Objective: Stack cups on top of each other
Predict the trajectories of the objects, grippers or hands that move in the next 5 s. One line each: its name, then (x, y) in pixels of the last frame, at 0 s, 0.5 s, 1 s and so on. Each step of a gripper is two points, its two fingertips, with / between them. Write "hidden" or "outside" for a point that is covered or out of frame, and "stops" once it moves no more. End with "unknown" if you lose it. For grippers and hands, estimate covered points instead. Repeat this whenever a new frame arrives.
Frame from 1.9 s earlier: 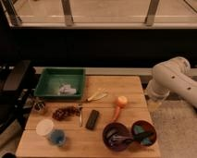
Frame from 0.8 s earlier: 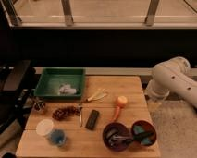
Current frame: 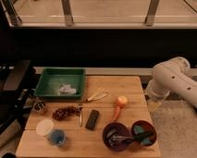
robot's right gripper: (152, 112)/(147, 94) (152, 112)/(147, 94) (142, 106)/(132, 90) (125, 104)/(113, 90) (104, 107)/(91, 93) (101, 108)/(89, 94) (97, 106)/(85, 92) (81, 101)/(68, 90) (66, 98)/(49, 90) (59, 99)/(41, 94) (59, 101)/(41, 97)

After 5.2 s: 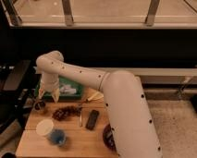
small metal cup: (40, 107) (40, 107) (40, 107) (40, 107) (40, 107) (40, 107) (39, 105) (37, 101) (38, 104) (46, 109) (48, 110)
robot's right gripper: (59, 101)/(41, 97) (58, 103)/(41, 98) (58, 105)/(42, 100) (57, 107)/(41, 101) (56, 109)/(39, 104) (49, 109)/(43, 107) (46, 106)/(45, 106) (45, 101)/(43, 101) (46, 105)/(45, 104) (57, 110)/(55, 110) (58, 111)/(56, 110)

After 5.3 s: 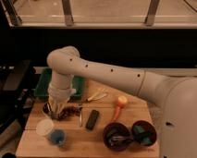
small metal cup: (50, 111) (52, 118) (54, 125) (56, 130) (56, 132) (56, 135) (55, 139) stops
robot's right gripper: (59, 112)/(58, 112) (64, 122)/(62, 121) (63, 128)/(61, 127) (66, 133)/(61, 130) (70, 139)/(56, 130) (73, 141)/(54, 128) (73, 140)/(54, 127) (73, 139)/(54, 127) (74, 142)/(54, 131) (74, 145)/(54, 134) (76, 147)/(56, 136)

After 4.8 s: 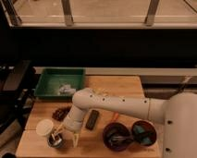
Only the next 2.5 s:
small metal cup: (55, 139) (57, 138) (59, 138) (60, 131) (60, 121) (62, 111)
blue plastic cup: (56, 140) (57, 140) (59, 140) (59, 133) (60, 123) (62, 113)
robot's right gripper: (75, 146)/(56, 136) (75, 148)/(57, 138) (67, 146)/(62, 143) (64, 143)/(63, 142) (66, 127)/(64, 126) (69, 116)/(68, 115)

